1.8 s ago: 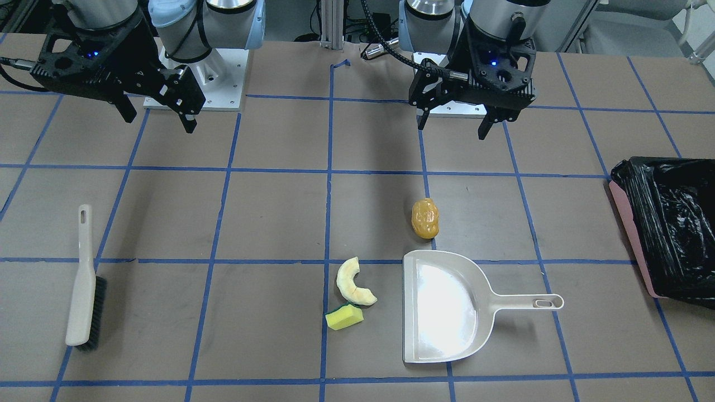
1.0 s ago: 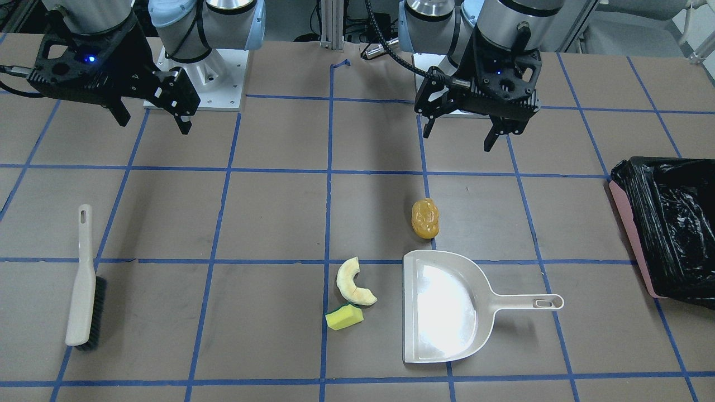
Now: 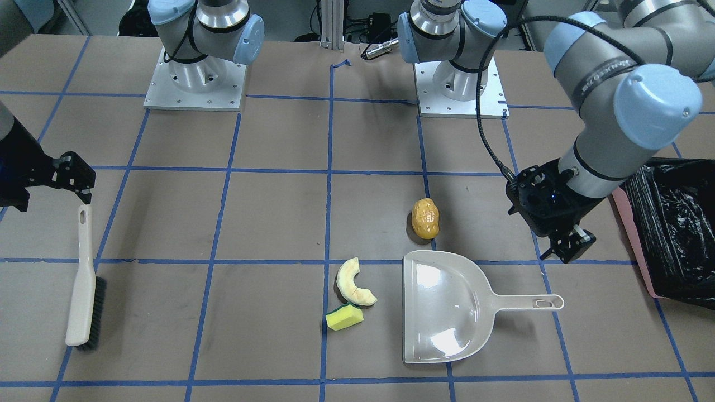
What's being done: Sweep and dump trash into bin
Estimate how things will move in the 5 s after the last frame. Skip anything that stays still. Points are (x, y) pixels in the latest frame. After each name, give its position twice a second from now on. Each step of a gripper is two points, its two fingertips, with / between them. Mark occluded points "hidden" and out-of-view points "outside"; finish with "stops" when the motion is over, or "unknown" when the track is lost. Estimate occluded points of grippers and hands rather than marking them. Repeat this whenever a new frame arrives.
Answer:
white hand brush: (85, 285) (85, 285) (85, 285) (85, 285) (84, 285) (84, 285) (126, 289) (176, 283) (236, 275) (281, 273) (317, 276)
pale curved melon slice: (352, 284) (352, 284) (352, 284) (352, 284) (352, 284) (352, 284) (352, 284) (352, 284) (352, 284) (359, 285) (370, 288)
yellow-green sponge: (344, 317) (344, 317) (344, 317) (344, 317) (344, 317) (344, 317) (344, 317) (344, 317) (344, 317) (351, 319) (363, 321)
robot's left gripper: (540, 258)/(512, 216) (535, 299)/(523, 255) (547, 322)/(538, 283) (541, 325)/(531, 286) (531, 318)/(525, 295) (531, 313)/(526, 298) stops
robot's right gripper: (87, 201)/(28, 208) (100, 226)/(47, 236) (99, 232)/(50, 242) (109, 230)/(65, 240) (107, 231)/(78, 237) (92, 233)/(78, 235) (137, 235)/(124, 236) (223, 225)/(211, 224) (273, 215)/(261, 213) (301, 222)/(289, 220) (331, 228)/(320, 226)

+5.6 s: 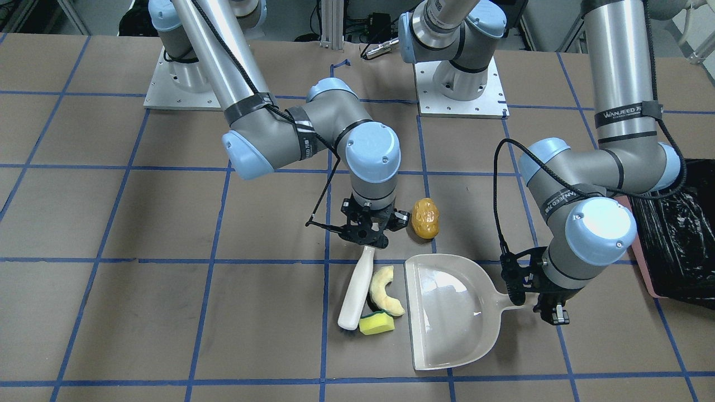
white hand brush: (359, 279) (378, 277) (397, 274) (416, 272) (391, 255) (367, 237) (371, 218) (392, 200) (403, 198) (410, 201) (422, 204)
white dustpan: (461, 309) (461, 309) (461, 309) (461, 309) (491, 299) (516, 282) (515, 256) (506, 239) (502, 236) stops
orange-brown potato: (425, 219) (425, 219) (425, 219) (425, 219) (425, 219) (425, 219) (425, 219) (425, 219) (426, 219) (429, 219) (442, 222)
pale curved melon slice: (383, 291) (405, 290) (427, 288) (450, 286) (480, 277) (505, 262) (503, 237) (494, 220) (490, 217) stops
yellow-green sponge: (377, 324) (395, 320) (414, 317) (433, 313) (464, 302) (489, 285) (489, 261) (481, 244) stops
robot's left gripper: (534, 311)/(530, 295) (534, 311)/(530, 295) (534, 311)/(530, 295) (535, 311)/(531, 295) (554, 309)/(550, 293) (594, 295)/(590, 279) (580, 254)/(577, 239) (572, 236)/(568, 222) (574, 234)/(569, 221) (570, 235)/(565, 222) (566, 236)/(561, 223)
robot's right gripper: (378, 230)/(367, 227) (419, 243)/(408, 240) (441, 235)/(429, 232) (439, 219)/(427, 217) (414, 196)/(402, 192) (385, 189)/(373, 186) (386, 162)/(375, 158) (405, 152)/(395, 149) (421, 159)/(411, 157) stops

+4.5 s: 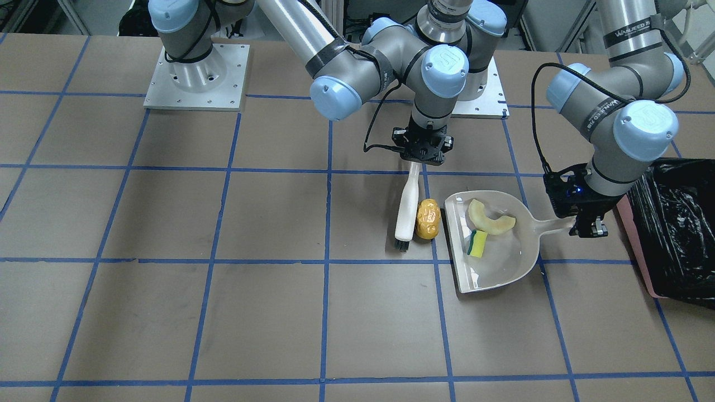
white hand brush: (409, 201) (421, 204) (434, 207) (439, 208) (438, 207) (437, 205) (408, 215) (342, 241) (276, 268) (214, 288) (162, 297)
white dustpan: (500, 239) (500, 239) (499, 238) (500, 238) (503, 238) (506, 238) (520, 235) (551, 228) (583, 221) (616, 213) (652, 202)
orange-brown potato: (428, 219) (441, 222) (455, 224) (465, 227) (474, 230) (482, 234) (503, 233) (541, 226) (578, 220) (603, 216) hidden
pale curved melon slice: (488, 219) (488, 219) (488, 219) (489, 219) (492, 219) (495, 219) (507, 215) (534, 207) (561, 199) (579, 193) hidden
yellow-green sponge: (477, 243) (477, 243) (477, 243) (482, 245) (491, 247) (501, 250) (522, 248) (562, 241) (601, 234) (627, 229) hidden
robot's left gripper: (570, 235)/(565, 222) (566, 236)/(561, 223) (565, 236)/(560, 223) (565, 236)/(561, 223) (572, 236)/(567, 223) (574, 236)/(570, 223) (578, 236)/(572, 224) (601, 230)/(594, 216) (659, 209)/(649, 196) outside/(713, 173) outside
robot's right gripper: (421, 159)/(410, 157) (422, 160)/(412, 158) (438, 166)/(428, 164) (464, 170)/(453, 168) (481, 163)/(470, 161) (469, 163)/(458, 161) (441, 160)/(431, 157) (381, 166)/(369, 163) (279, 204)/(265, 203) (140, 230)/(124, 229) (98, 255)/(83, 255)

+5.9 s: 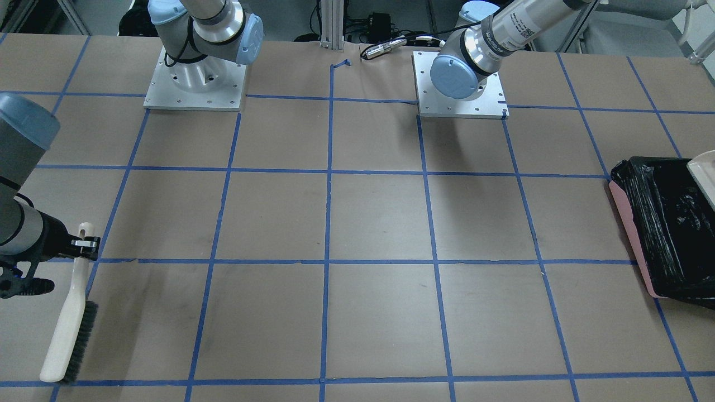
white hand brush: (71, 313) (81, 314) (81, 309) (81, 303) stops
white dustpan: (714, 182) (714, 186) hidden hidden hidden hidden hidden hidden hidden (494, 305) (467, 311)
orange-brown potato: hidden (667, 222) (678, 234) (690, 247) (694, 251) stops
robot's left gripper: outside outside outside outside outside outside outside outside (662, 276)/(653, 260) (567, 301)/(560, 285) (543, 312)/(538, 296)
robot's right gripper: (95, 256)/(81, 255) (102, 257)/(89, 257) (106, 254)/(66, 254) (78, 210)/(22, 204) (61, 125)/(2, 112) (63, 95)/outside (79, 82)/(14, 65) (79, 89)/(14, 71) (94, 92)/(29, 75) (174, 137)/(113, 125) (216, 149)/(159, 143)

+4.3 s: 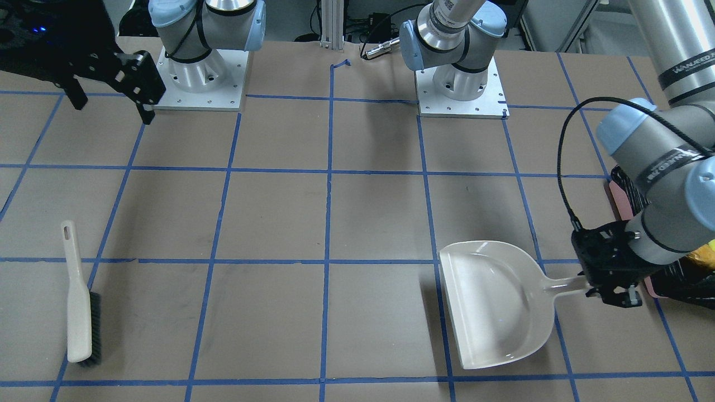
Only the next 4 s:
white dustpan: (505, 301) (472, 310) (465, 308) stops
robot's left gripper: (590, 295)/(583, 279) (546, 309)/(541, 293) (539, 313)/(535, 297) (534, 314)/(531, 298) (534, 316)/(528, 293) (515, 271)/(502, 247) (500, 193)/(468, 174) (494, 136)/(440, 125) (494, 128)/(438, 119)
robot's right gripper: (149, 121)/(87, 107) (207, 148)/(149, 141) (220, 150)/(164, 146) (219, 150)/(163, 147) (215, 151)/(158, 148) (202, 156)/(145, 149) stops

